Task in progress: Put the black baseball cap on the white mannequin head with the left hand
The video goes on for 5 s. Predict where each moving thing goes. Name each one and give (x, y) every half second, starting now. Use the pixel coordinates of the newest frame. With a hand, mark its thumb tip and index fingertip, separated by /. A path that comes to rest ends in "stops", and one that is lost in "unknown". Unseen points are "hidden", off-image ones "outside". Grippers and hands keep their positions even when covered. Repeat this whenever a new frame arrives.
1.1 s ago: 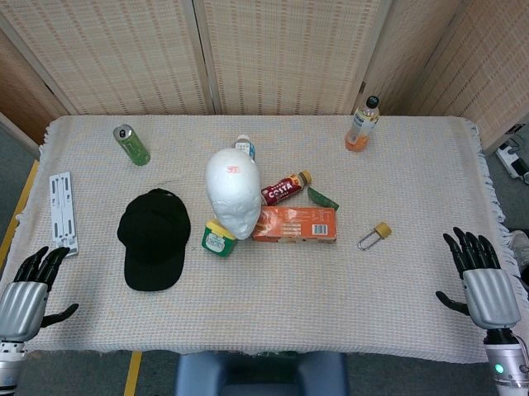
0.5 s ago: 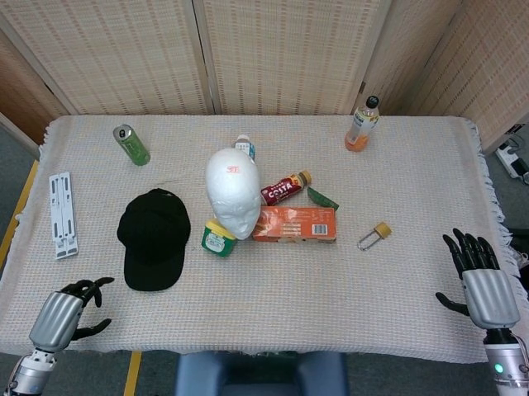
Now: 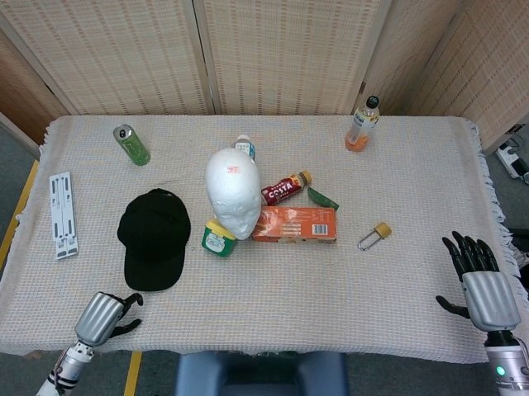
black baseball cap: (154, 238) (154, 238) (155, 238) (155, 231) (150, 216) (143, 196) (143, 149) (172, 119) (207, 122) (232, 141) (224, 176)
left robot hand: (141, 321)/(141, 303) (154, 299)/(151, 283) (148, 288)/(149, 270) (143, 278)/(142, 261) (129, 255)/(128, 240) (111, 224)/(109, 213) (107, 172)/(104, 159) (134, 142)/(131, 127) (174, 141)/(171, 127) (193, 158)/(189, 146) (187, 200)/(183, 190)
right robot hand: (437, 297)/(443, 238) (441, 297)/(449, 237) (439, 300)/(446, 239) (436, 306)/(440, 245) (434, 310)/(436, 248) (431, 313)/(432, 251) (434, 312)/(435, 249) (441, 308)/(446, 245) (446, 304)/(454, 241) (448, 304)/(458, 240) (448, 308)/(457, 242)

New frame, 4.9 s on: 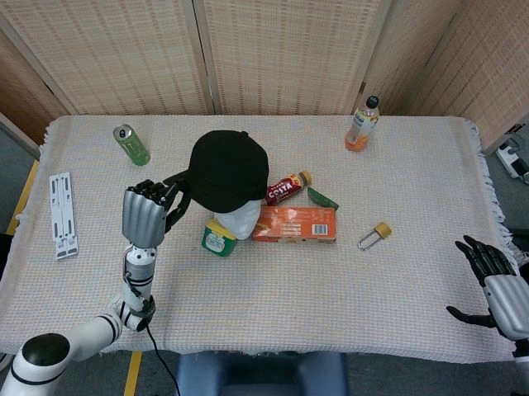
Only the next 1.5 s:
black baseball cap: (226, 171) (222, 192) (229, 199) (229, 199)
left robot hand: (188, 193)/(184, 182) (184, 227)/(180, 208) (167, 254)/(159, 205) (93, 296)/(86, 238)

